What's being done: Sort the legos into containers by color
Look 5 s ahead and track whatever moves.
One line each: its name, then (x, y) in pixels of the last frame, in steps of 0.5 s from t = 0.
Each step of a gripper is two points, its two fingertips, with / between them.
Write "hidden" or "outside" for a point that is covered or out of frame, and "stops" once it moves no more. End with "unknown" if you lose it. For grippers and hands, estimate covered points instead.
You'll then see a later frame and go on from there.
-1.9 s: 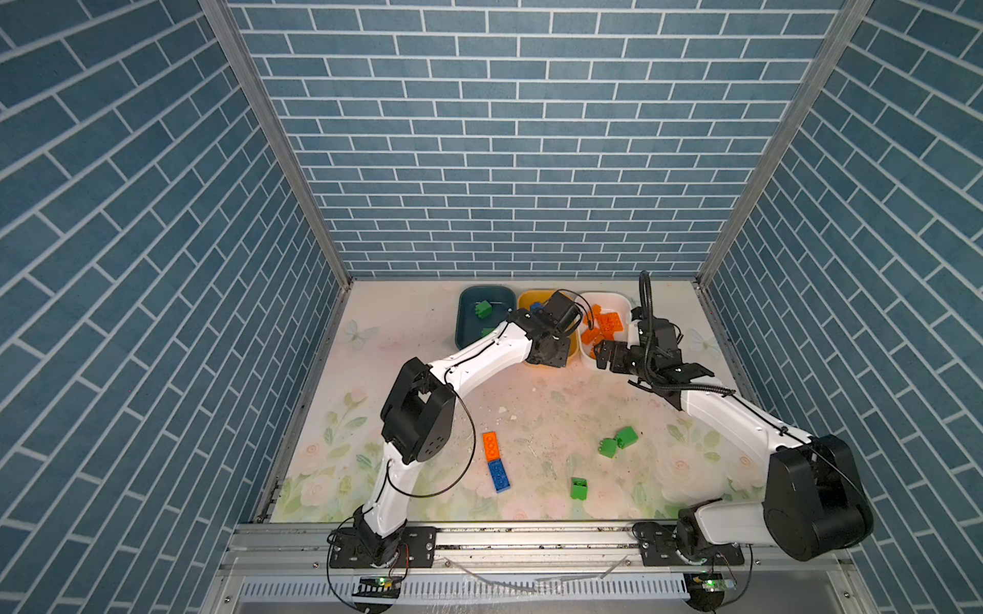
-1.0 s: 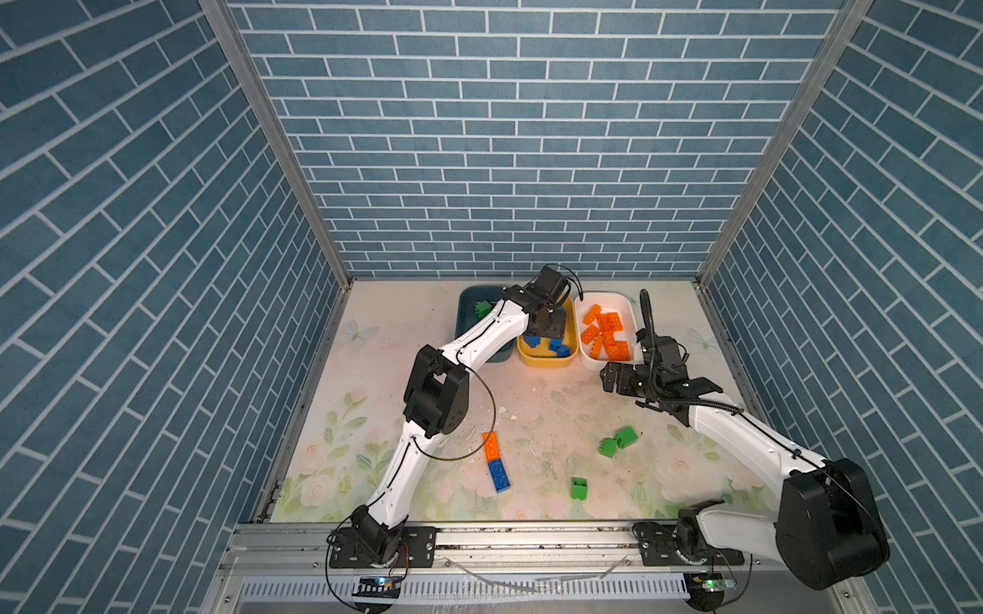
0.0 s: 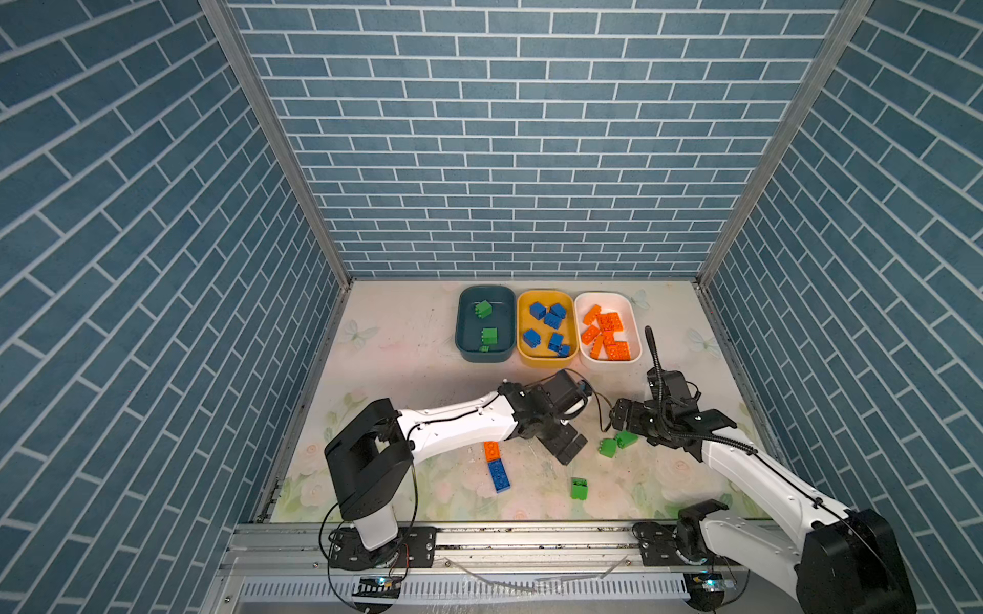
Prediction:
small green lego: (579, 488) hidden hidden (559, 444) stops
small green lego: (625, 437) (625, 437) (625, 437) (623, 439) (600, 436) (570, 436) hidden hidden hidden hidden (472, 332)
robot's left gripper: (550, 421)/(579, 451) (572, 470)/(578, 508) (578, 474)/(580, 498) (564, 452)/(569, 470) (518, 365)/(532, 375) (514, 356)/(539, 369) (559, 413)/(583, 433) (565, 428)/(577, 438) (545, 388)/(557, 394) (489, 326)/(501, 328) (470, 319)/(488, 320)
robot's right gripper: (611, 414)/(646, 424) (615, 416)/(650, 427) (616, 417)/(652, 429) (609, 422)/(644, 434) (577, 425)/(610, 431) (549, 417)/(580, 423) (620, 400)/(651, 420) (611, 415)/(642, 433) (582, 426)/(607, 442) (560, 422)/(585, 435) (565, 426)/(596, 437)

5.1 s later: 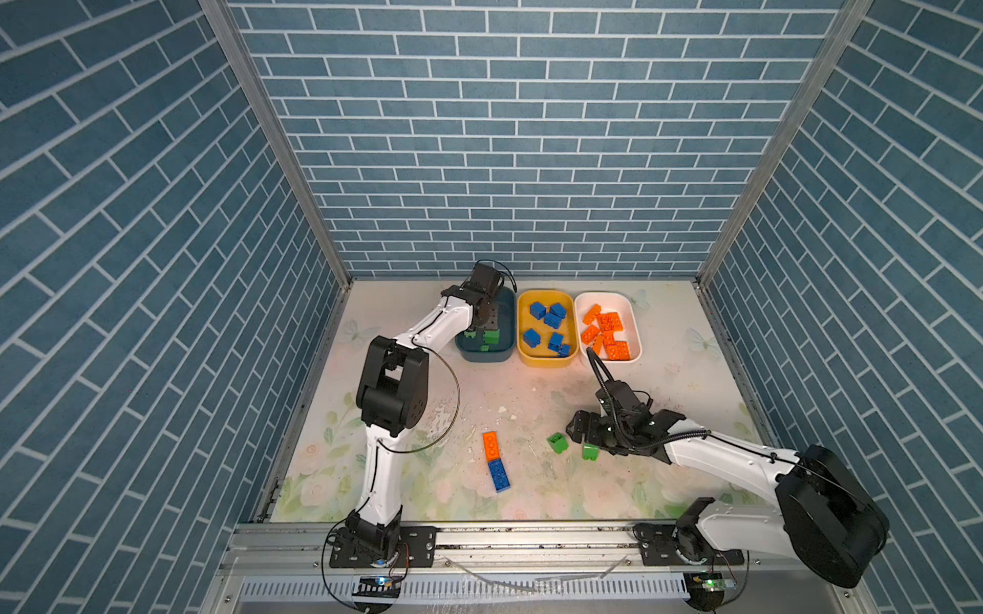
small green lego: (590, 450) hidden hidden hidden hidden (502, 340) (496, 344) stops
long orange lego: (491, 445) (491, 445) (491, 445) (491, 445) (491, 445) (491, 445) (491, 445) (491, 445) (490, 446) (509, 433) (517, 427)
robot's left gripper: (470, 319)/(491, 321) (463, 318)/(499, 318) (463, 334)/(499, 331) (451, 350)/(487, 344) (440, 366)/(476, 355) (440, 405)/(477, 394) (434, 430)/(471, 415) (406, 436)/(442, 414) stops
robot's right gripper: (567, 430)/(599, 440) (576, 444)/(599, 446) (584, 447)/(598, 447) (574, 417)/(587, 416) (522, 340)/(533, 339) (489, 323)/(509, 318) (499, 360)/(532, 350) (488, 443)/(516, 427) (486, 443)/(507, 430) (508, 429)/(527, 418) (507, 422)/(528, 411)

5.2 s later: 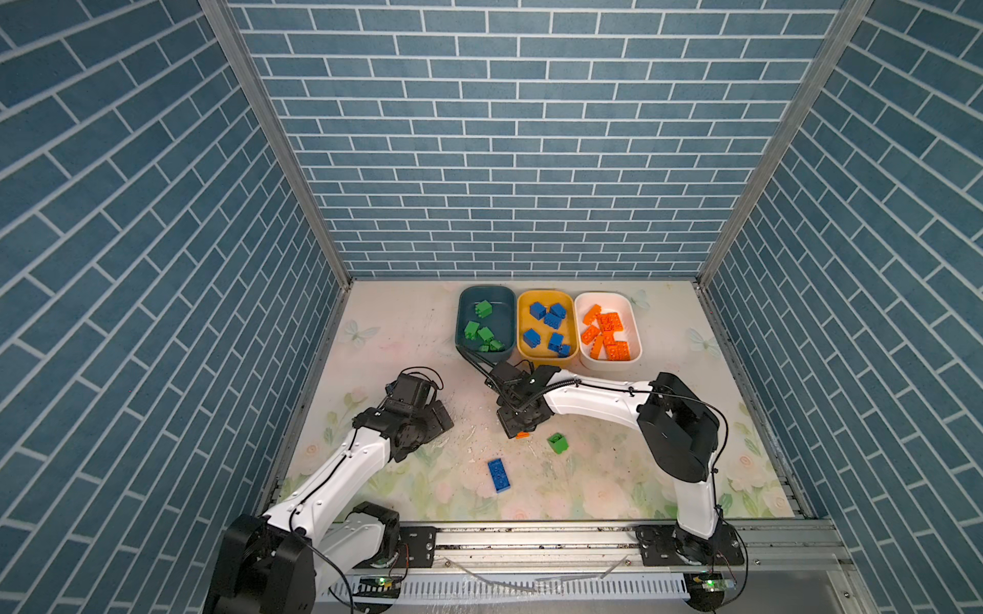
long orange lego: (519, 425) hidden hidden hidden hidden (608, 339) stops
long blue lego: (499, 474) (499, 474) (499, 474) (499, 474) (499, 474) (499, 476) (498, 479) (507, 464) (526, 384) (539, 329) (542, 322)
robot's left gripper: (411, 443)/(446, 420) (425, 436)/(460, 418) (464, 431)/(504, 427) (468, 450)/(509, 449) (474, 467)/(514, 470) (478, 472)/(513, 478) (490, 473)/(507, 476) (503, 455)/(517, 458) (522, 375)/(535, 376) (532, 309)/(544, 310) (523, 310)/(552, 311)
robot's right gripper: (508, 427)/(529, 416) (521, 430)/(531, 424) (555, 381)/(566, 378) (608, 337)/(620, 337) (593, 318)/(629, 318) (612, 330)/(651, 331) (614, 336)/(652, 341) (615, 340)/(652, 346) stops

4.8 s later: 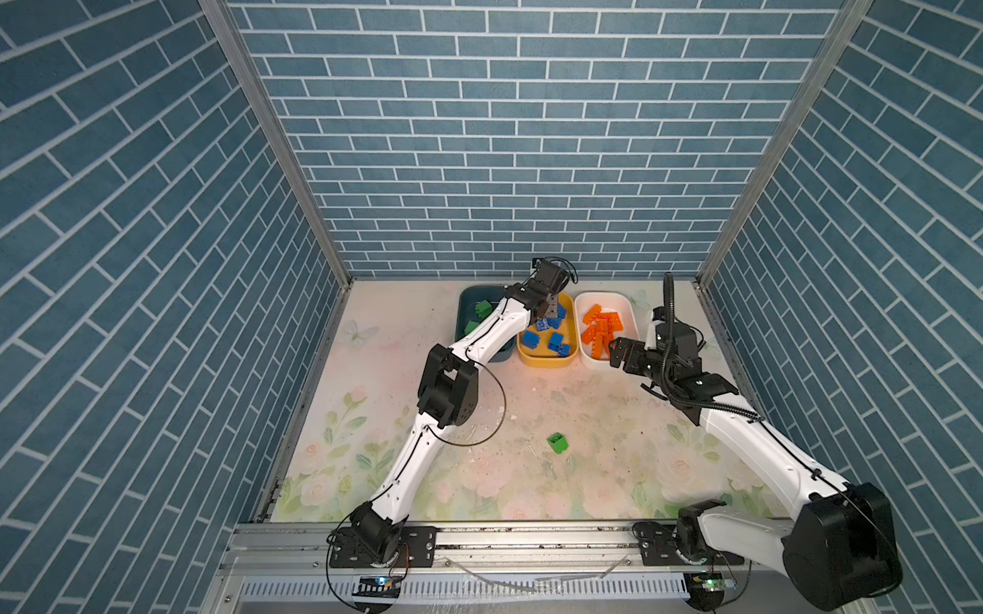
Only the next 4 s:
small green lego: (559, 444) (559, 444) (559, 444) (559, 444) hidden hidden hidden hidden (498, 316)
robot's left gripper: (528, 303)/(548, 303) (520, 350)/(559, 354) (543, 429)/(582, 430) (545, 445)/(573, 438) (550, 449)/(567, 444) (543, 433)/(556, 430) (490, 346)/(503, 343) (466, 317)/(501, 315) (360, 364)/(400, 354)
robot's right gripper: (611, 344)/(647, 351) (617, 342)/(653, 350) (619, 352)/(654, 360) (619, 355)/(654, 363) (617, 359)/(652, 366) (616, 363)/(651, 371) (605, 358)/(638, 363) (632, 341)/(669, 350) (666, 369)/(704, 379)

